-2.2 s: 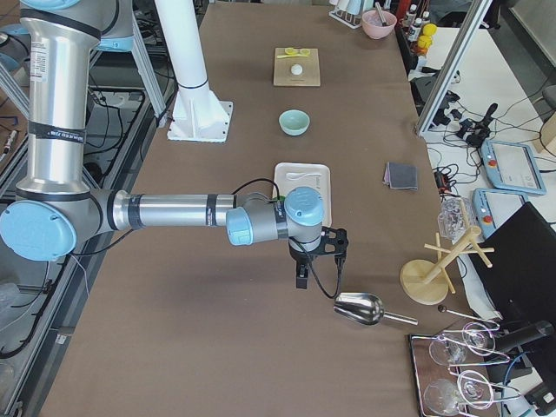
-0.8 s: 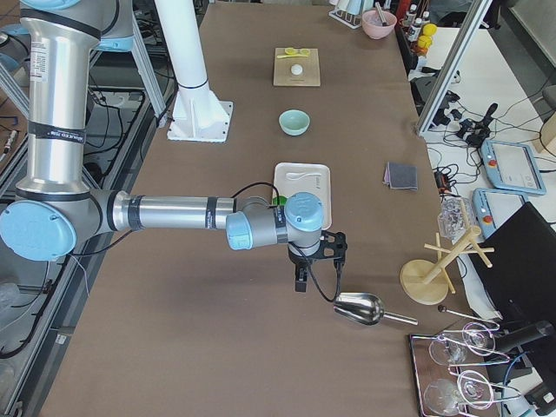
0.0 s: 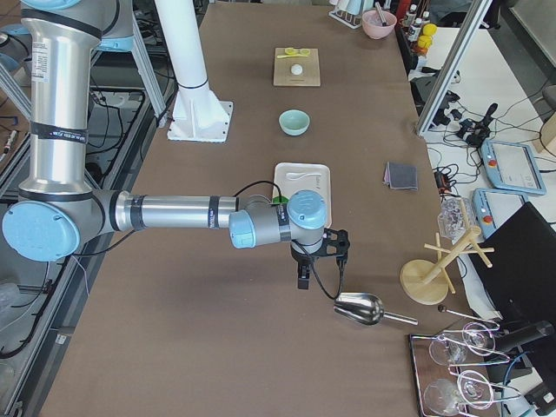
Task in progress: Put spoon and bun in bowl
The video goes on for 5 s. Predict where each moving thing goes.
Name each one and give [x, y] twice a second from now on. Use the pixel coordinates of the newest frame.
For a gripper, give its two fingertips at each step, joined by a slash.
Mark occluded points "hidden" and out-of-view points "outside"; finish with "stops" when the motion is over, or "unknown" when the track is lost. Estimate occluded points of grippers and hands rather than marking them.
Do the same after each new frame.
robot's left gripper: outside outside outside outside [321, 3]/[321, 9] [311, 32]/[312, 38] [305, 55]/[305, 63] [301, 62]/[301, 70] [295, 65]/[295, 74] [294, 67]/[294, 74] [296, 67]/[295, 69]
robot's right gripper: [307, 254]/[304, 283] [310, 251]/[308, 280] [317, 242]/[317, 271] [319, 238]/[320, 266] [319, 233]/[319, 261] [322, 216]/[323, 243] [324, 204]/[326, 229] [324, 200]/[325, 225] [325, 197]/[326, 221] [326, 195]/[327, 220] [330, 187]/[331, 211]

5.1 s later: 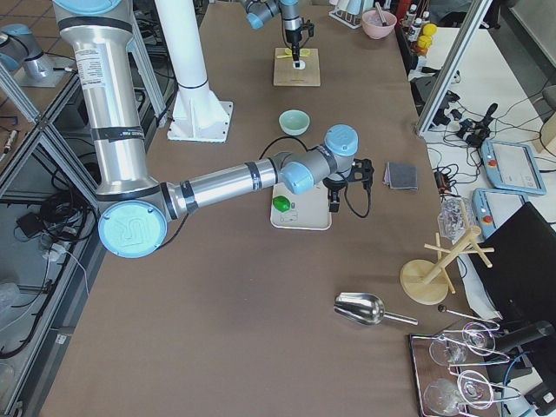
white bun: [299, 64] [300, 77] [301, 89] [299, 102] [295, 111] hidden hidden hidden hidden hidden hidden
robot's left gripper: [296, 67]/[296, 68] [306, 71]/[306, 73] [306, 86]/[306, 87] [296, 107]/[296, 109] [296, 119]/[296, 121] [296, 111]/[296, 118] [294, 107]/[295, 114] [297, 108]/[297, 116] [316, 93]/[316, 101] [330, 80]/[330, 87] [332, 76]/[332, 83]
robot's right gripper: [331, 185]/[331, 209] [331, 175]/[332, 197] [324, 165]/[326, 187] [315, 156]/[317, 176] [311, 152]/[314, 171] [310, 151]/[313, 169] [310, 151]/[313, 170] [310, 151]/[313, 169] [310, 157]/[313, 175] [305, 160]/[309, 177] [306, 168]/[308, 180]

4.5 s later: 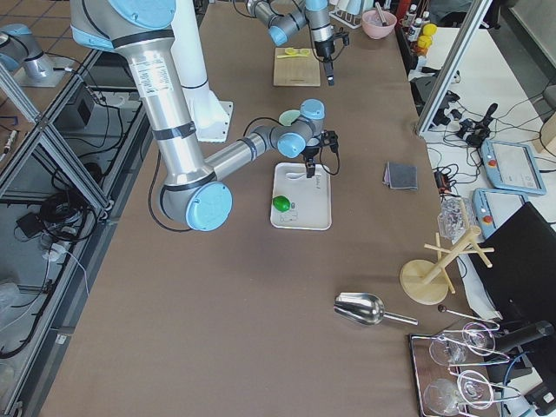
white spoon: [301, 175] [301, 175] [301, 175] [304, 165] [309, 151] [305, 141] [302, 131] [298, 121] stops
robot's left gripper: [330, 80]/[330, 87] [332, 76]/[332, 83] [332, 76]/[331, 83] [331, 74]/[330, 81] [333, 66]/[332, 73] [344, 39]/[341, 46] [349, 29]/[347, 36] [350, 29]/[348, 36] [351, 27]/[349, 34] [343, 16]/[343, 23] [336, 1]/[335, 10]
robot's right gripper: [305, 160]/[309, 177] [306, 168]/[308, 180] [307, 173]/[308, 179] [309, 166]/[309, 168] [318, 142]/[319, 145] [316, 120]/[316, 123] [304, 121]/[305, 124] [303, 112]/[303, 121] [315, 104]/[315, 121] [346, 145]/[348, 163] [367, 204]/[375, 226]

